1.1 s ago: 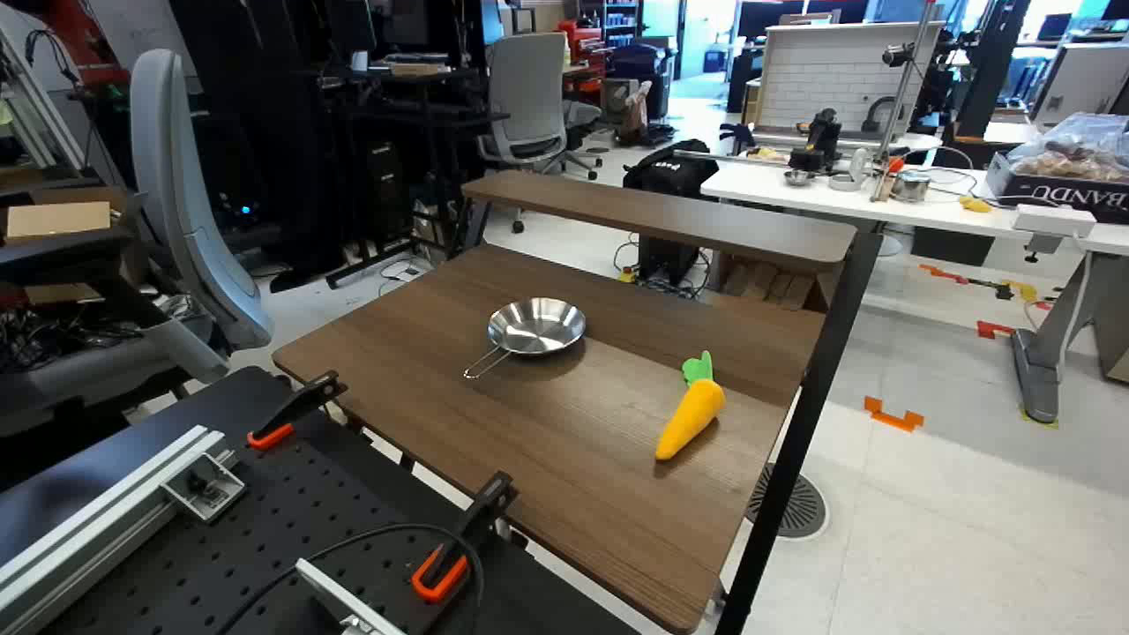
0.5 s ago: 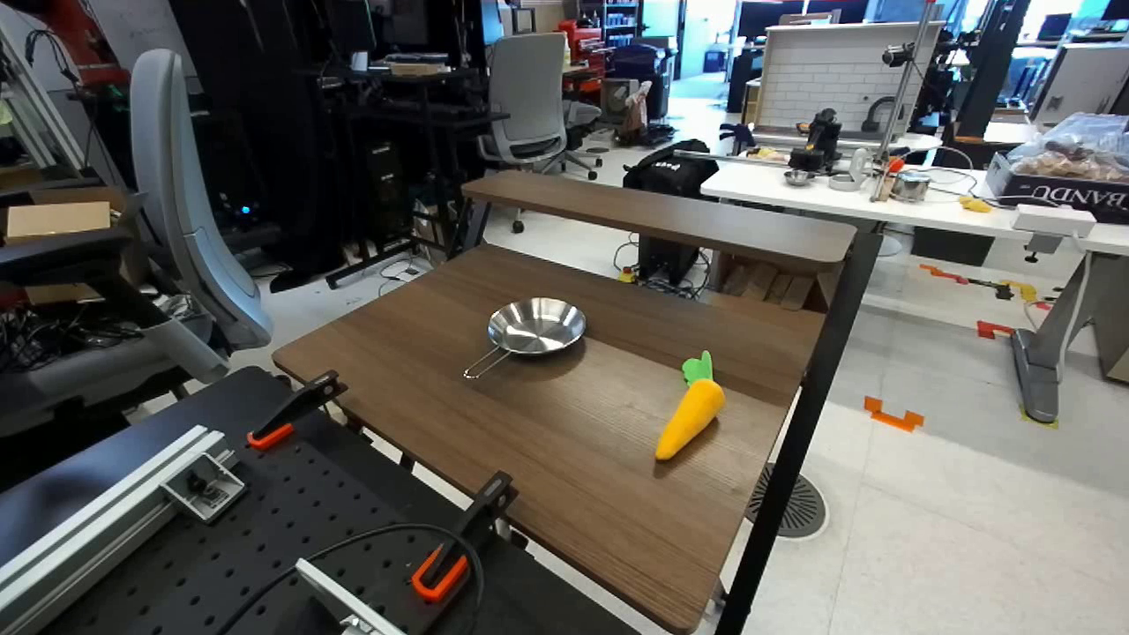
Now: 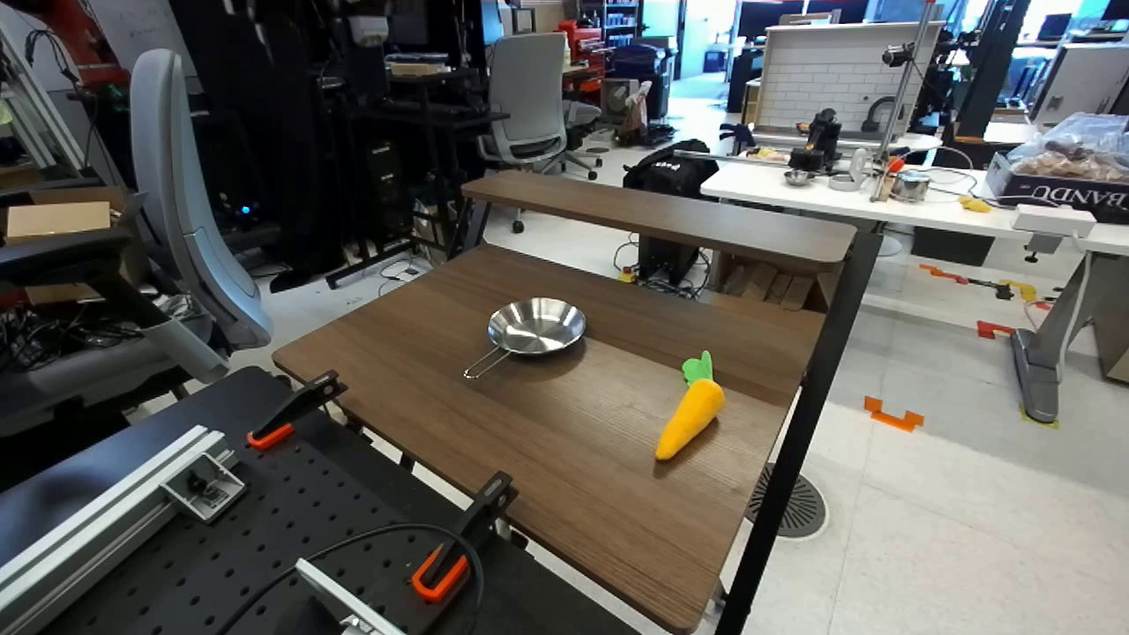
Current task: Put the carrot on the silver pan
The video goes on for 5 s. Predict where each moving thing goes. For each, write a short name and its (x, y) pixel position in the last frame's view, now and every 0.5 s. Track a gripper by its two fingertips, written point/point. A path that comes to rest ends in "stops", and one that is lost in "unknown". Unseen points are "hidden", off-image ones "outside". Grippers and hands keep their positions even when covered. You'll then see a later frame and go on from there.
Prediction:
orange plush carrot: (692, 407) (692, 407) (692, 407) (692, 407) (692, 407) (692, 408) (692, 406) (695, 374) (671, 311) (614, 268) (565, 265)
gripper: (373, 88)/(302, 84) (480, 195)/(410, 177) (582, 300)/(513, 272) (660, 342)/(591, 313) (727, 384)/(656, 352) (734, 420)/(666, 387) (721, 427)/(684, 409) (718, 386)/(708, 382) (697, 313)/(687, 310) (636, 272)/(627, 270) (587, 267)/(578, 265)

